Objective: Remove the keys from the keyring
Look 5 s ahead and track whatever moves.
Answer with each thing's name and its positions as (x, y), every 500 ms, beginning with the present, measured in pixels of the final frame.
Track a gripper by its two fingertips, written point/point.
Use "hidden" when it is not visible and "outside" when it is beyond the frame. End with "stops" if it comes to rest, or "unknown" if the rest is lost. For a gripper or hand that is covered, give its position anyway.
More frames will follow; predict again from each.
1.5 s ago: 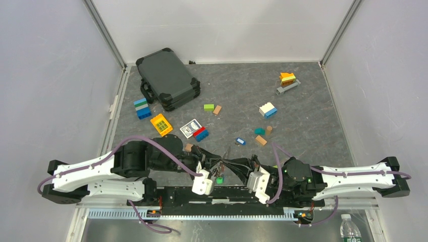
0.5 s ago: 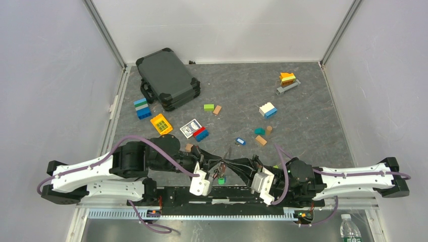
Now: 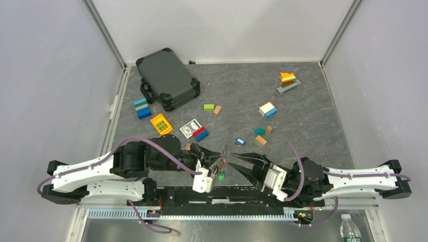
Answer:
metal keyring with tagged keys: (221, 166) (221, 165) (220, 163) (219, 162) (219, 162) (219, 162) (218, 162) (217, 161) stops
robot's right gripper: (227, 163)/(229, 155) (225, 160)/(230, 150) (223, 163)/(227, 153) (218, 166)/(221, 157) (220, 161)/(223, 153) (221, 158)/(223, 154) (218, 161)/(221, 155) (219, 159)/(221, 155) stops

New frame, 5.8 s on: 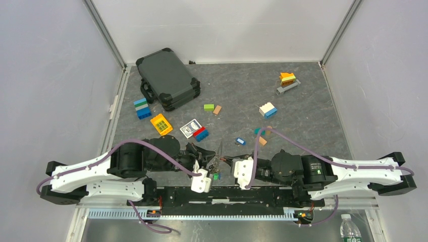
robot's right gripper: (224, 158)/(224, 158) (227, 154)/(227, 154) (225, 152)/(225, 152) (221, 153)/(221, 153) (221, 152)/(221, 152) (225, 149)/(225, 149) (227, 150)/(227, 150) (224, 153)/(224, 153) (224, 156)/(224, 156) (224, 156)/(224, 156) (228, 153)/(228, 153)

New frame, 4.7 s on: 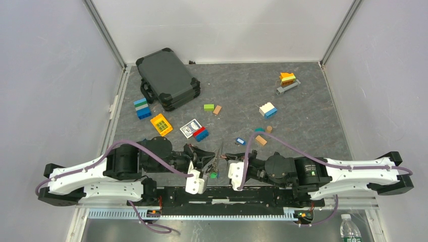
robot's right gripper: (225, 155)/(225, 154) (227, 153)/(227, 153) (227, 159)/(227, 155) (222, 161)/(223, 157) (221, 158)/(221, 158) (221, 158)/(221, 157) (228, 155)/(230, 148) (221, 161)/(223, 154) (218, 160)/(219, 158) stops

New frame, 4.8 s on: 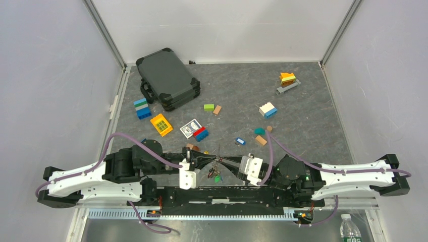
robot's left gripper: (216, 158)/(216, 158) (214, 159)/(214, 159) (215, 161)/(215, 161) (215, 159)/(215, 159) (218, 164)/(218, 164) (219, 166)/(219, 166) (217, 160)/(217, 167) (221, 154)/(221, 159) (219, 153)/(219, 156) stops
robot's right gripper: (217, 159)/(218, 157) (216, 159)/(217, 157) (216, 160)/(216, 157) (222, 164)/(224, 156) (221, 164)/(221, 160) (219, 165)/(219, 165) (216, 166)/(216, 166) (220, 154)/(220, 154) stops

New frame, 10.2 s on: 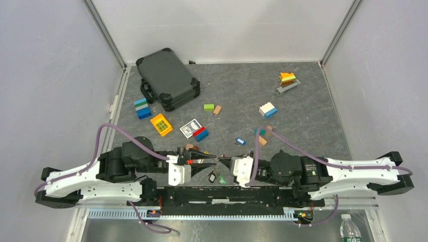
robot's left gripper: (217, 158)/(217, 164) (220, 156)/(220, 161) (220, 156)/(220, 158) (220, 156)/(220, 156) (214, 154)/(214, 154) stops
robot's right gripper: (218, 158)/(218, 158) (221, 154)/(221, 154) (222, 154)/(222, 154) (222, 154)/(222, 154) (224, 154)/(224, 151) (219, 158)/(220, 155) stops

